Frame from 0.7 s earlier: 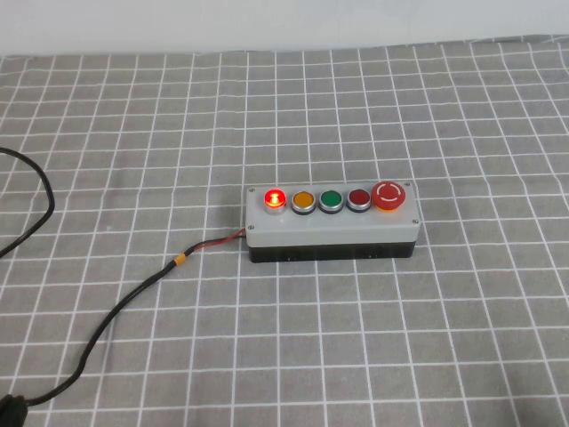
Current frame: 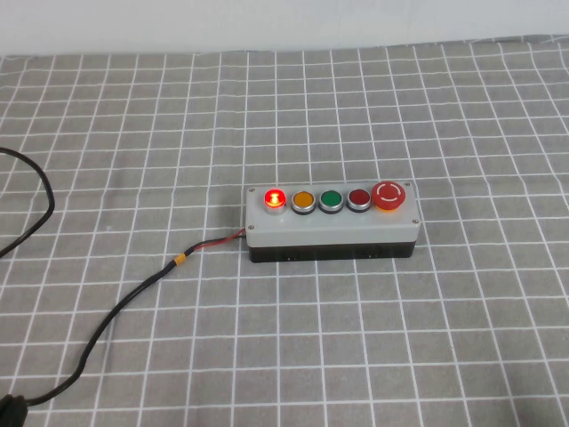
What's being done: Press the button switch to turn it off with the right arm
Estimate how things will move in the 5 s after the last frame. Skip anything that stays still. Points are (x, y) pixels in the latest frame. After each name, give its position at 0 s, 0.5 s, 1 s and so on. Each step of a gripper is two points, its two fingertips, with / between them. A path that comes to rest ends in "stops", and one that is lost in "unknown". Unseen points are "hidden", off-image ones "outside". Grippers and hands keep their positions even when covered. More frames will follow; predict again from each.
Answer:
robot's right gripper: outside outside outside outside (451, 236)/(451, 236) (280, 191)/(280, 191) (272, 189)/(272, 189) (273, 189)/(273, 189) (275, 196)/(275, 196) (279, 193)/(279, 193) (334, 149)/(334, 149)

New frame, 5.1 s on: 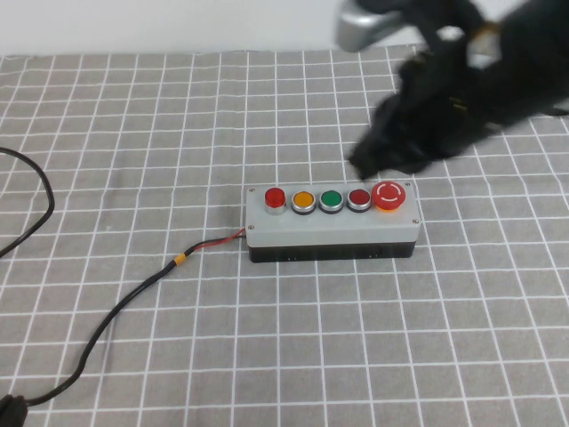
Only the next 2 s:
robot's right gripper: (361, 156)/(361, 156) (491, 310)/(491, 310) (528, 331)/(528, 331) outside outside

